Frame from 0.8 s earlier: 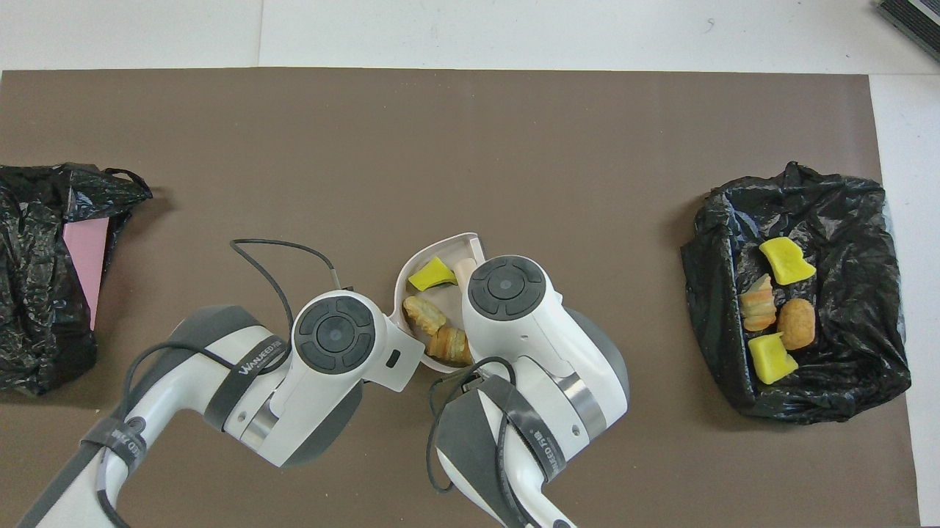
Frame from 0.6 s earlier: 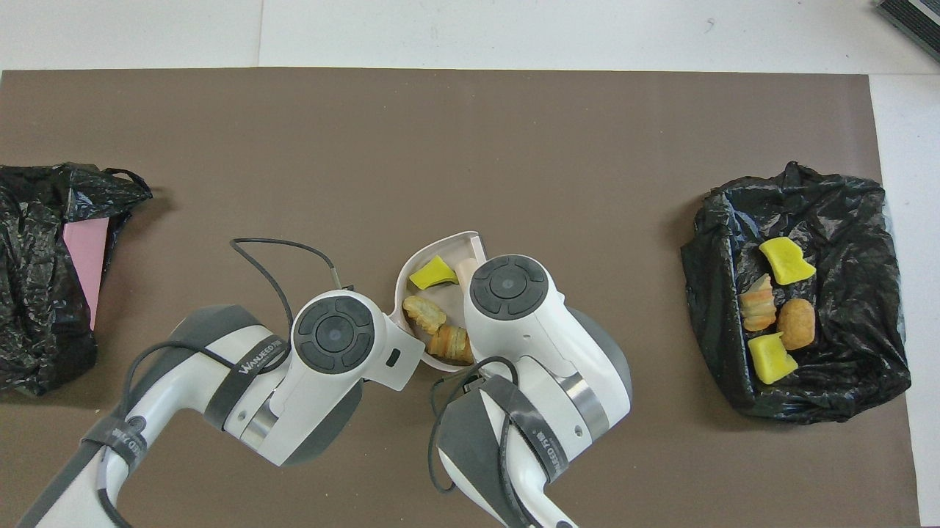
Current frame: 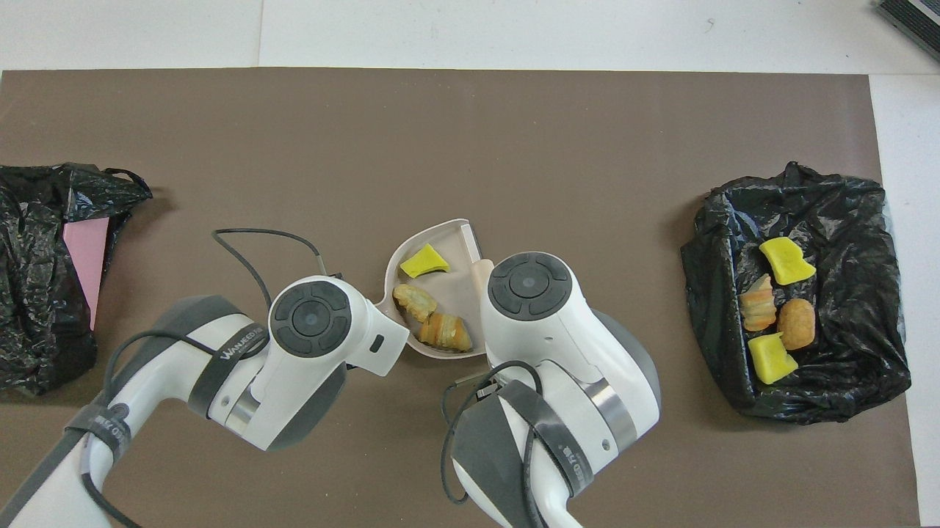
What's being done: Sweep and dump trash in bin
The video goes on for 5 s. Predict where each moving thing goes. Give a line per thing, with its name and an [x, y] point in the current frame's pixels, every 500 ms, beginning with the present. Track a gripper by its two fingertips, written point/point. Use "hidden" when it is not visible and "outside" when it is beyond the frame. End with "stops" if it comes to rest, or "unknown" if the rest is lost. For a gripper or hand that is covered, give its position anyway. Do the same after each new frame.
beige dustpan: [430, 290] [330, 222] [262, 214] [136, 241] [52, 261] hidden hidden hidden [6, 245] [59, 214] [177, 176]
beige hand brush: [492, 324] [447, 420] [429, 444] [428, 445] [429, 447] stops
yellow sponge piece: [425, 261] [319, 190] [254, 179] [140, 203] [60, 221] [24, 229] [4, 233] [0, 233] hidden hidden hidden
pale bread piece: [414, 301] [304, 230] [235, 220] [109, 243] [25, 260] [13, 263] [31, 260] [31, 260] [31, 260] hidden [31, 260]
striped croissant: [444, 331] [333, 266] [264, 261] [142, 285] [56, 303] [21, 304] [4, 294] [3, 290] hidden hidden [3, 290]
robot's left gripper: [290, 280]/[285, 261] [223, 248]/[219, 227] [143, 238]/[140, 216] [2, 249]/[3, 225] outside outside outside outside outside outside [106, 246]/[82, 234]
robot's right gripper: [520, 444]/[502, 447] [453, 506]/[436, 506] [438, 522]/[422, 522] [437, 523]/[420, 523] [442, 523]/[413, 524] [453, 487]/[413, 483] [524, 412]/[459, 396] [720, 313]/[642, 304] [827, 286]/[737, 273] [851, 258]/[763, 240] [864, 261]/[776, 242]

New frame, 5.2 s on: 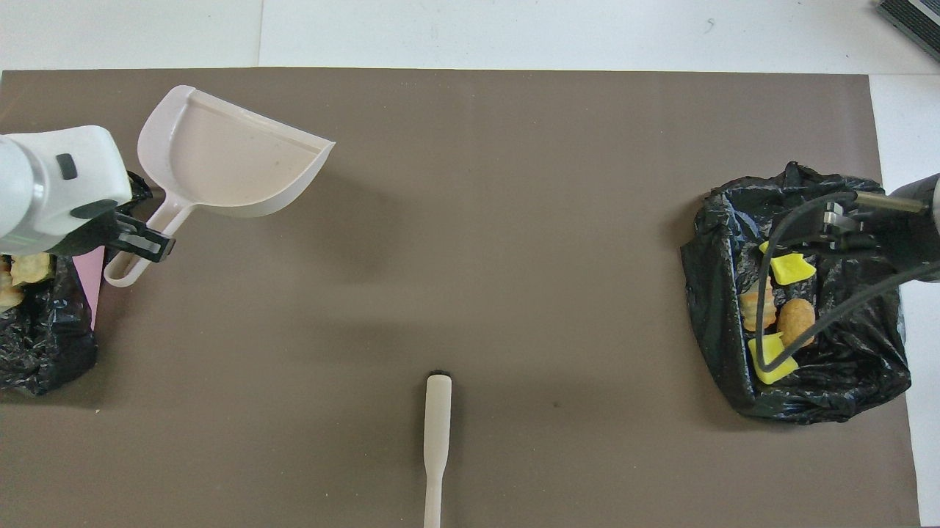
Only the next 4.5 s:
beige dustpan: [225, 161] [332, 171] [405, 190] [428, 201] [439, 210] stops
robot's left gripper: [163, 243]/[140, 233] [289, 249]/[267, 241] [403, 263]/[383, 258] [440, 273]/[416, 273] [413, 236]/[356, 241] [334, 194]/[273, 201] [234, 200]/[166, 198] [167, 220]/[93, 214] [136, 236]/[55, 228] [120, 235]/[36, 223]

